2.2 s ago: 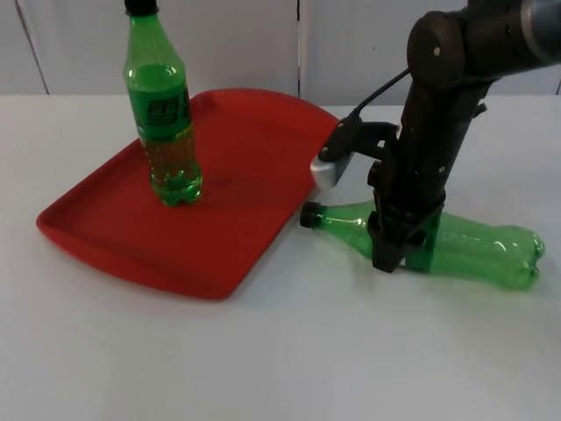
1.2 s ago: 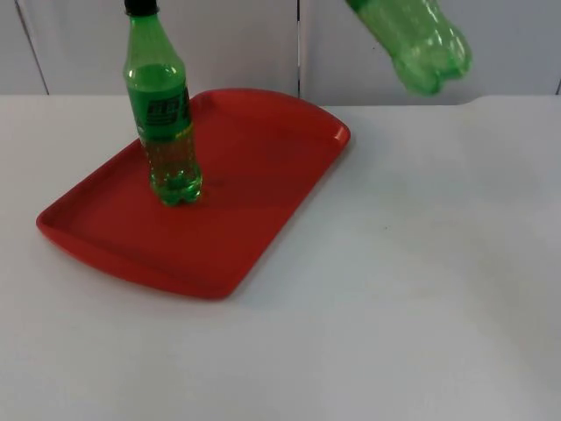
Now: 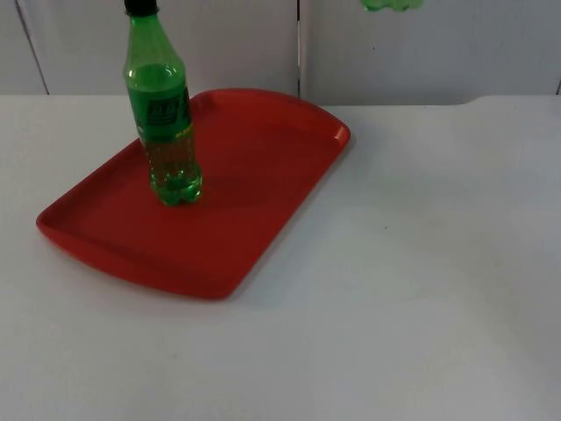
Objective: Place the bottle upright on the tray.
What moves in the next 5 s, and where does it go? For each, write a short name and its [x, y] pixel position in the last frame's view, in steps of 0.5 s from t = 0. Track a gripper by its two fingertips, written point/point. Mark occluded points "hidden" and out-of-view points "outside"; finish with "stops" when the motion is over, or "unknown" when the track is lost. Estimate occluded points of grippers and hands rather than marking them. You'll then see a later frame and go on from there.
green plastic bottle: [392, 3] [365, 8] [278, 22] [264, 51] [264, 62] [265, 72] [265, 79] stops
robot's right gripper: outside outside outside [238, 16]/[267, 9] [238, 51]/[267, 43] [239, 56]/[267, 47] [233, 58]/[273, 46] [216, 61]/[270, 40] [240, 62]/[295, 47] [235, 89]/[292, 70] [243, 93]/[302, 69]

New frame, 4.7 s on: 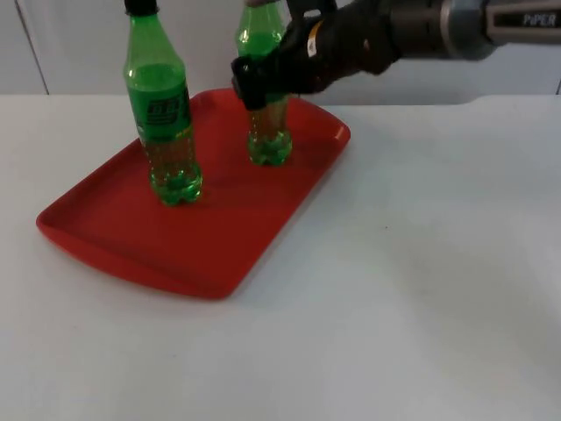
robot's right gripper: [247, 87]/[305, 68] [244, 102]/[304, 80] [267, 77]/[332, 53] [292, 70]/[362, 48] [360, 72]/[439, 48] [478, 49]/outside outside outside stops

